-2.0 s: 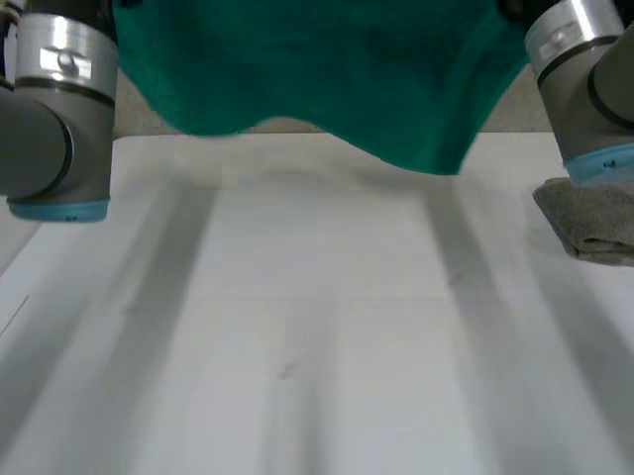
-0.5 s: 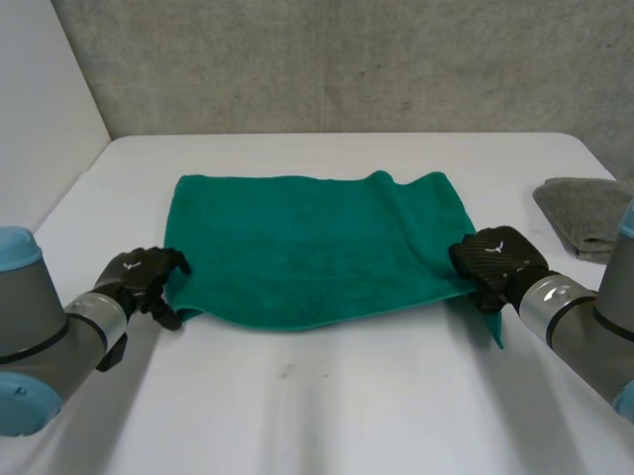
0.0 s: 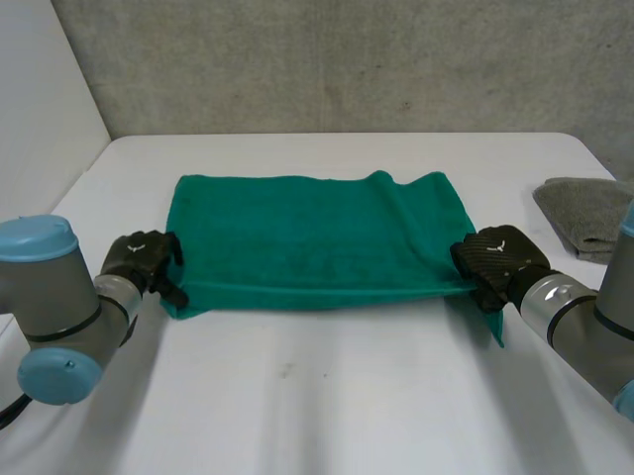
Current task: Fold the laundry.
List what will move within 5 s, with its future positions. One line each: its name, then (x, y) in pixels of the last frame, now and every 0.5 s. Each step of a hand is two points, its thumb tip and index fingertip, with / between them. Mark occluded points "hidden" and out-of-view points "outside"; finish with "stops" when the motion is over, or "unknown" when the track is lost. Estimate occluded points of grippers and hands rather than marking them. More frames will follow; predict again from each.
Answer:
green towel: (322, 243) (332, 226) (332, 199) (329, 222) (325, 278) (324, 304) (329, 285) (334, 265) stops
left black robot hand: (182, 301)/(179, 261) (119, 237)/(139, 198) (153, 156)/(168, 119) (164, 200)/(180, 167) (161, 327)/(179, 301) (163, 382)/(184, 353) (176, 329)/(200, 282) (188, 276)/(215, 212) (188, 274)/(217, 207) (186, 286)/(216, 218) (176, 267)/(203, 197)
right black robot hand: (482, 305)/(460, 269) (530, 224)/(501, 190) (505, 157)/(483, 126) (504, 199)/(475, 168) (520, 312)/(475, 279) (523, 362)/(470, 323) (505, 316)/(456, 264) (488, 270)/(443, 205) (491, 286)/(445, 217) (499, 317)/(453, 246) (508, 333)/(461, 260)

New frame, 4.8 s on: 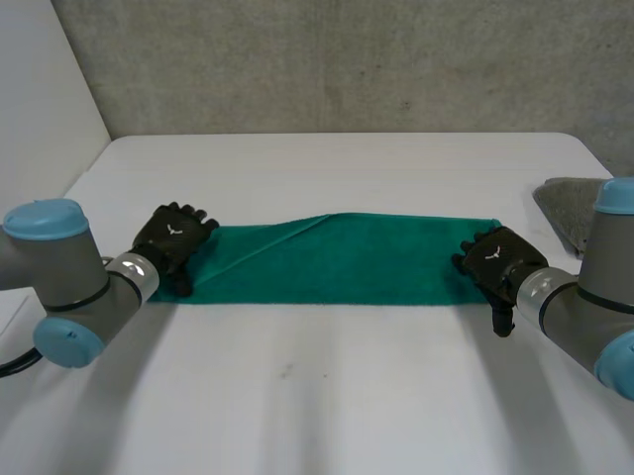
green towel: (335, 261) (330, 260) (328, 259) (340, 260) (393, 269) (349, 276) (336, 277) (369, 285) (342, 291) stops
left black robot hand: (185, 292)/(215, 224) (162, 229)/(185, 156) (178, 246)/(199, 165) (193, 274)/(216, 188) (188, 273)/(211, 184) (190, 270)/(211, 179) (235, 268)/(262, 179) (226, 253)/(252, 159) (239, 211)/(251, 110) (265, 226)/(293, 124) (291, 240)/(334, 137)
right black robot hand: (503, 332)/(456, 260) (515, 334)/(469, 260) (514, 320)/(483, 260) (535, 290)/(518, 254) (575, 213)/(556, 187) (361, 279)/(315, 237) (402, 312)/(379, 282) (462, 249)/(439, 220) (371, 293)/(319, 218) (369, 317)/(322, 237) (367, 340)/(325, 257)

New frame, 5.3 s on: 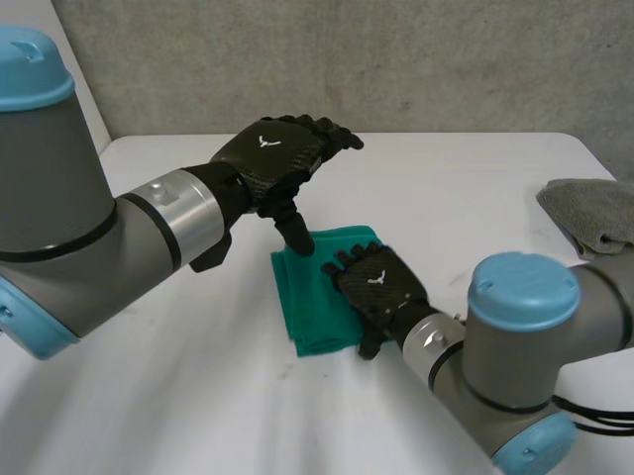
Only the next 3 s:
green towel: (342, 291) (338, 284) (335, 277) (407, 259) (505, 214) (606, 120) (606, 197)
left black robot hand: (306, 249)/(360, 145) (305, 258)/(359, 156) (304, 267)/(358, 167) (302, 278)/(356, 178) (299, 285)/(352, 185) (294, 285)/(343, 185) (296, 297)/(346, 199)
right black robot hand: (367, 354)/(327, 268) (362, 334)/(329, 265) (358, 315)/(331, 263) (434, 283)/(410, 241) (535, 224)/(513, 187) (630, 124)/(615, 85) (632, 234)/(621, 197)

